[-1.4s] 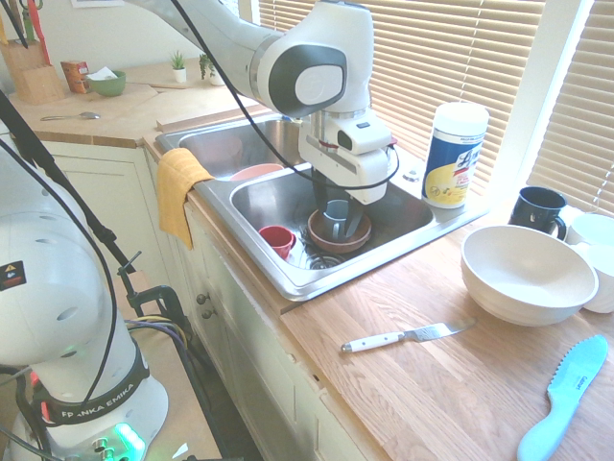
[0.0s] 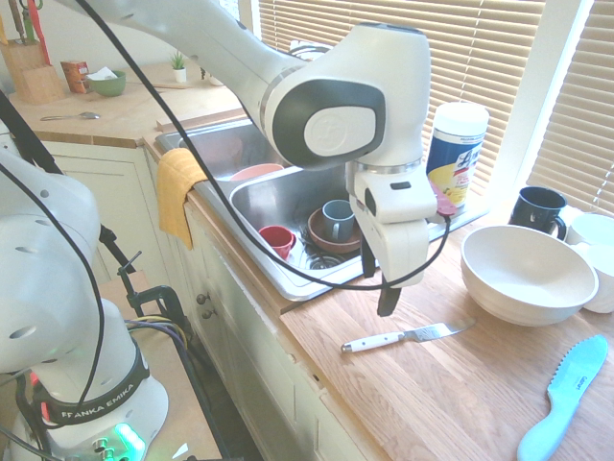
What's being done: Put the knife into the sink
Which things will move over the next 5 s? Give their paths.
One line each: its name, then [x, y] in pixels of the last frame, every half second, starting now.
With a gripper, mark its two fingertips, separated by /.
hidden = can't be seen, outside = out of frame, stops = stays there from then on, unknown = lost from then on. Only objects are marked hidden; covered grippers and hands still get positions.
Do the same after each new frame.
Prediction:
white-handled metal knife: [409, 335] [409, 335] [409, 335] [409, 335] [409, 335] [407, 331] [407, 319] [348, 228] [330, 200] [337, 212] [347, 243]
gripper: [387, 311]/[371, 276] [379, 339]/[362, 298] [383, 364]/[365, 320] [384, 375]/[364, 330] [378, 358]/[366, 330] [374, 348]/[367, 333] [374, 335]/[367, 320] [337, 243]/[336, 241] [300, 205]/[298, 203] [319, 223]/[318, 222] [333, 254]/[331, 252]

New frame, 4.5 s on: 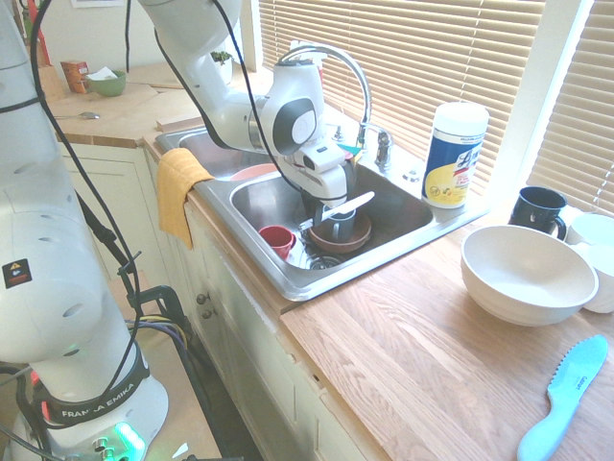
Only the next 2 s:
white-handled metal knife: [337, 210] [347, 242] [353, 253] [356, 256] hidden
gripper: [318, 221]/[317, 220] [332, 252]/[330, 251] [335, 265]/[333, 264] [337, 267]/[336, 266] [344, 265]/[338, 258]

